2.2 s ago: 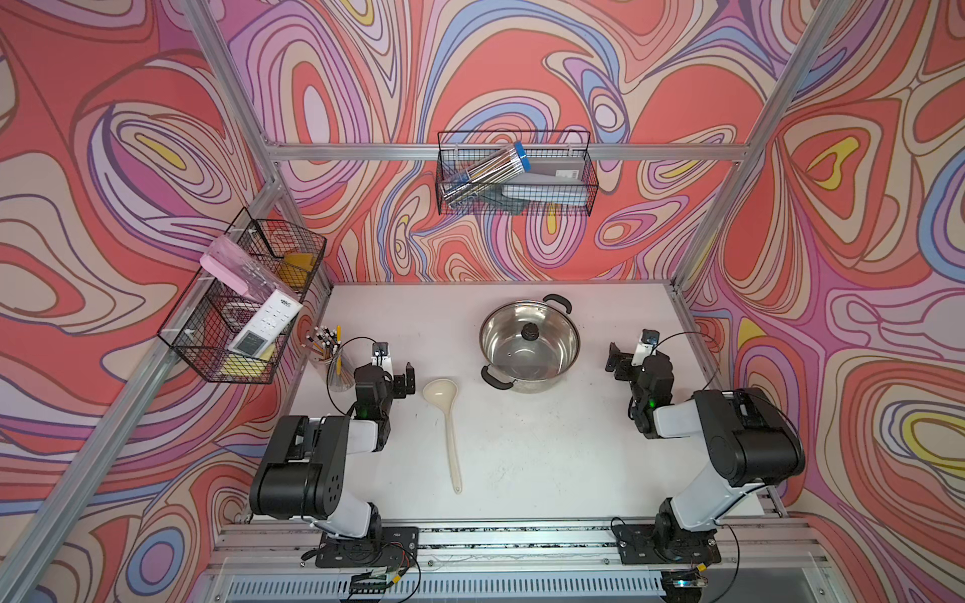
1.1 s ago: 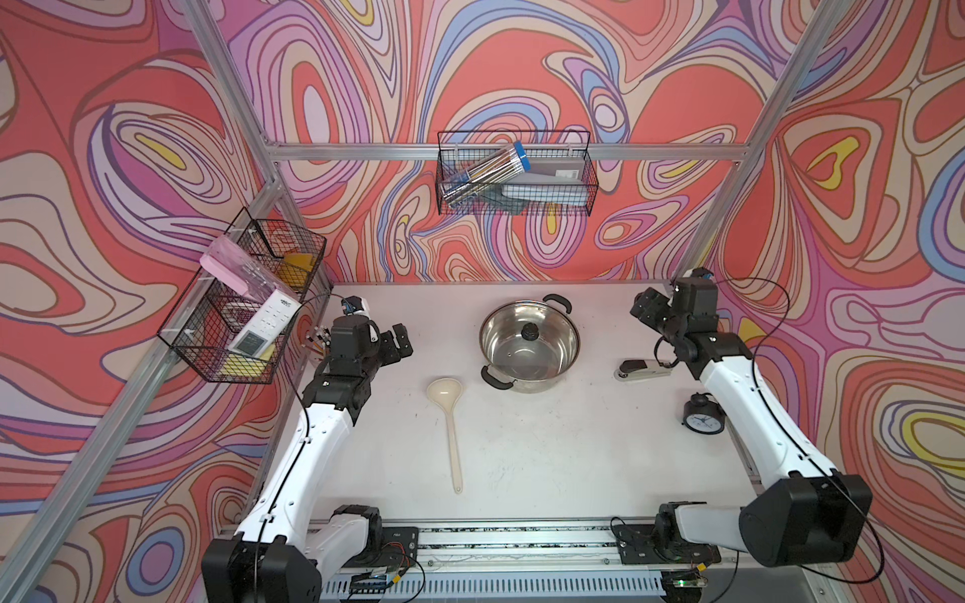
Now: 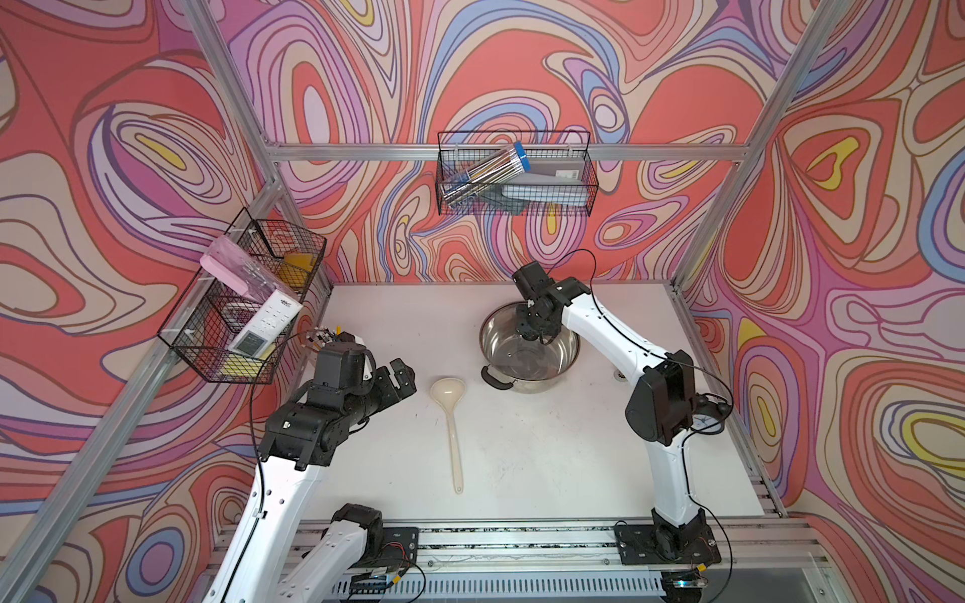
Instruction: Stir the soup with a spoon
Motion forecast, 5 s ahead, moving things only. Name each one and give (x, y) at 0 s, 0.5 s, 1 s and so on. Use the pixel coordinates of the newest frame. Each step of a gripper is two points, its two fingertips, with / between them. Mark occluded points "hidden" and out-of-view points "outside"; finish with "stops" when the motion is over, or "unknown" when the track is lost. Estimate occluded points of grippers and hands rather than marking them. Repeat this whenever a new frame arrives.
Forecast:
glass pot lid: (529, 338) (529, 338) (531, 336) (602, 315) (625, 309) (626, 311) (620, 315) stops
left gripper: (383, 369)/(401, 360) (383, 369)/(401, 360) (381, 369)/(400, 360) (387, 360)/(404, 351) (396, 349)/(413, 340) (406, 341)/(424, 335) (426, 366)/(437, 375) (443, 392)/(449, 414) (448, 418)/(456, 440) (458, 422)/(466, 439) (457, 419)/(463, 436)
right gripper: (525, 332)/(537, 335) (525, 332)/(537, 335) (525, 329)/(537, 332) (596, 307)/(608, 310) (619, 301)/(631, 304) (620, 301)/(632, 305) (613, 304)/(627, 311) (609, 298)/(619, 310) (609, 270)/(600, 288) (594, 283)/(587, 305) (552, 291)/(547, 309)

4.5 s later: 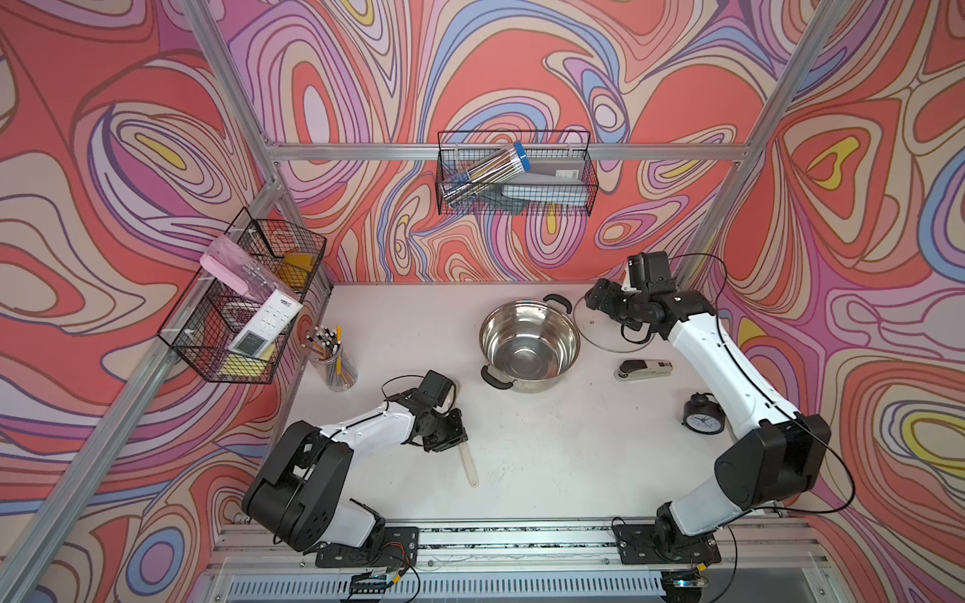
cream plastic ladle: (455, 425) (457, 418) (436, 330) (438, 289) (442, 278) (440, 284) (469, 278) (532, 307) (542, 339) (526, 339) (526, 356)
left gripper: (458, 422)/(466, 439) (457, 419)/(463, 436) (442, 345)/(451, 353) (452, 304)/(457, 311) (456, 292)/(460, 298) (453, 297)/(457, 302) (449, 313)/(445, 330) (449, 336)/(444, 359) (459, 352)/(459, 388) (442, 356)/(442, 395) (449, 353)/(449, 393)
right gripper: (594, 283)/(587, 305) (552, 291)/(547, 309) (499, 299)/(496, 312) (486, 306)/(490, 323) (476, 314)/(482, 327) (472, 319)/(478, 328) (492, 311)/(497, 320) (539, 325)/(545, 333) (542, 354)/(551, 357) (529, 349)/(538, 351) (532, 367)/(541, 367)

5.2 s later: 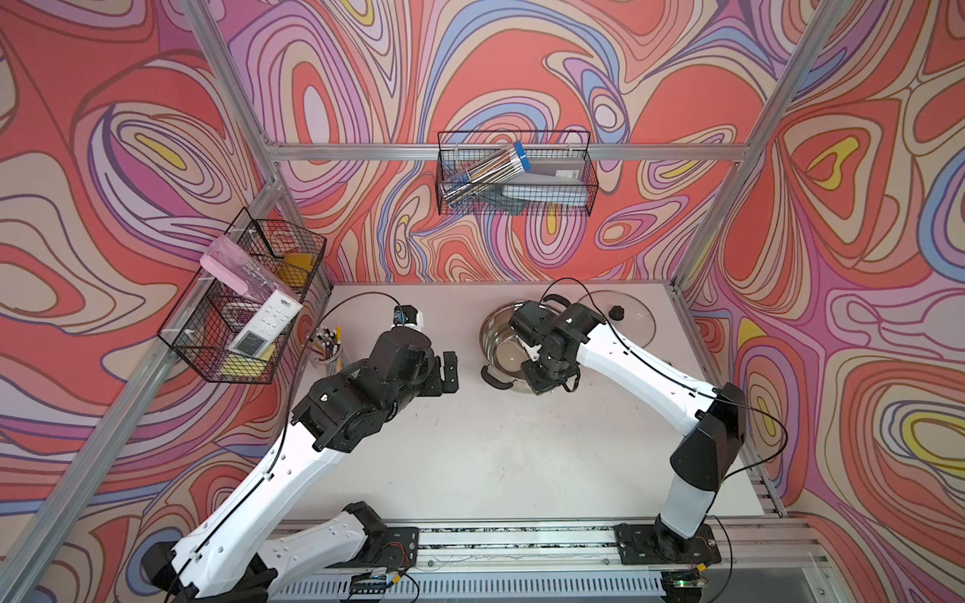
cream plastic ladle: (526, 362) (539, 362) (542, 348) (535, 344) (526, 357) (539, 357) (550, 338) (543, 344) (543, 359) (556, 353) (539, 342)
left gripper: (451, 353)/(451, 392) (453, 350)/(455, 388) (451, 351)/(453, 389) (460, 358)/(457, 395) (480, 368)/(469, 404) (497, 369)/(481, 405) (499, 368)/(482, 403) stops
right gripper: (532, 372)/(541, 372) (544, 373)/(553, 371) (545, 359)/(554, 358) (539, 356)/(548, 356) (531, 368)/(540, 366) (543, 367)/(552, 366) (552, 348)/(561, 348) (545, 355)/(554, 353) (547, 369)/(556, 367) (557, 363)/(566, 361) (541, 354)/(550, 351)

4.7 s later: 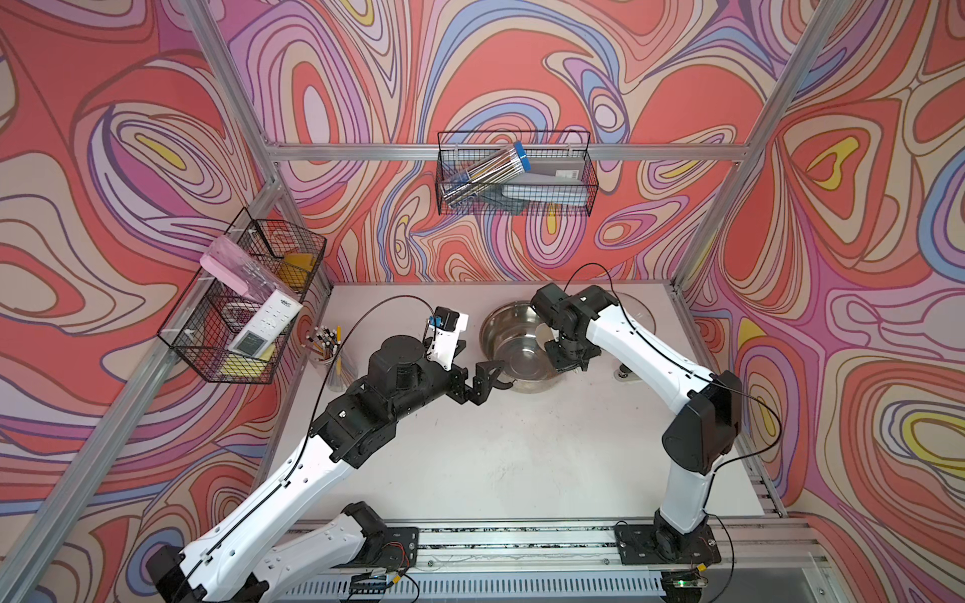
cream plastic ladle: (555, 344) (529, 341) (538, 351) (554, 348) (531, 333) (522, 351) (542, 359) (542, 346) (526, 342) (541, 357) (553, 347)
right gripper: (555, 354)/(564, 353) (532, 353)/(541, 350) (542, 363)/(551, 360) (555, 359)/(564, 357) (534, 343)/(543, 340) (528, 360)/(537, 357) (545, 371)/(555, 368) (545, 357)/(554, 355) (529, 352)/(538, 350) (544, 369)/(553, 366) (553, 358)/(562, 355)

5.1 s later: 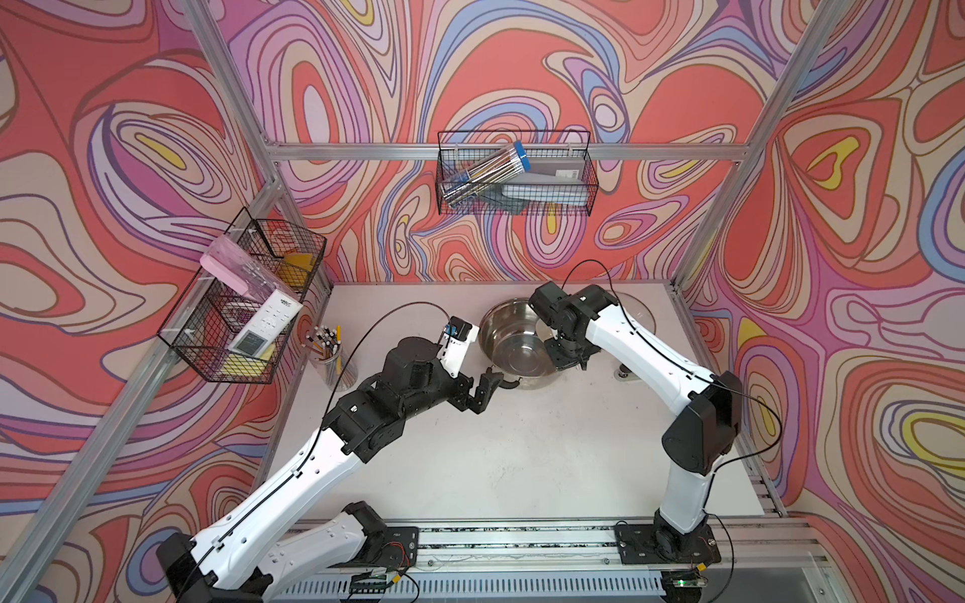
cream plastic ladle: (555, 342) (528, 336) (539, 342) (556, 347) (534, 333) (525, 350) (542, 355) (536, 337) (525, 342) (533, 353) (537, 336)
right gripper: (555, 353)/(564, 350) (531, 346)/(540, 343) (542, 352)/(551, 349) (558, 357)/(567, 354) (536, 343)/(545, 340) (529, 361)/(538, 358) (545, 366)/(554, 362) (538, 347)/(547, 344) (528, 352)/(537, 349) (537, 363)/(546, 360) (539, 346)/(548, 343)

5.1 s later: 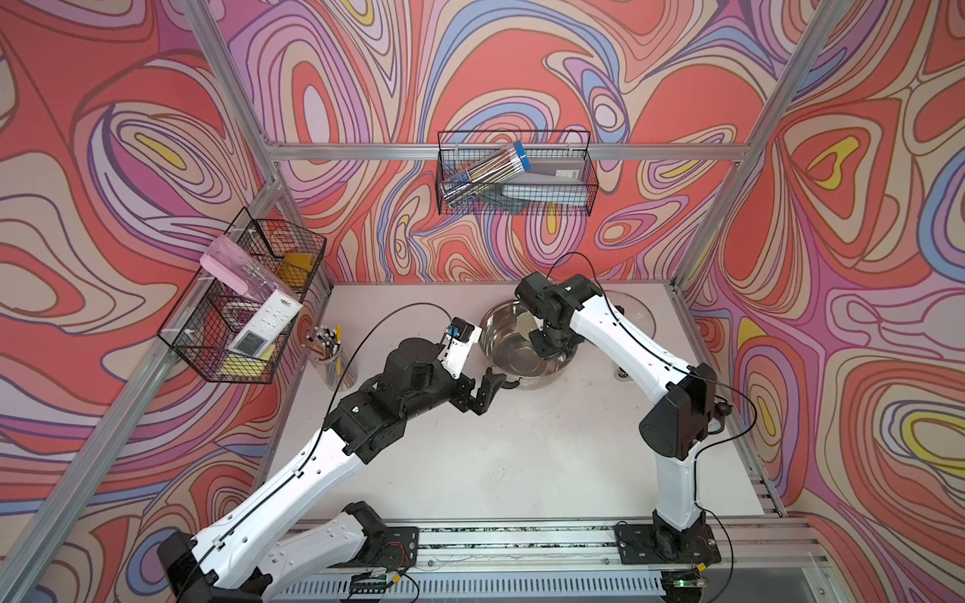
cream plastic ladle: (538, 333) (528, 346) (541, 354) (546, 342) (529, 341) (527, 354) (539, 353) (538, 342) (522, 345) (533, 357) (546, 340)
right gripper: (540, 342)/(549, 339) (532, 356)/(541, 353) (544, 365)/(553, 362) (547, 353)/(556, 350) (531, 351)/(540, 348) (530, 365)/(539, 362) (540, 363)/(549, 360) (539, 352)/(548, 349) (524, 355)/(533, 352) (536, 367)/(545, 364) (546, 351)/(555, 347)

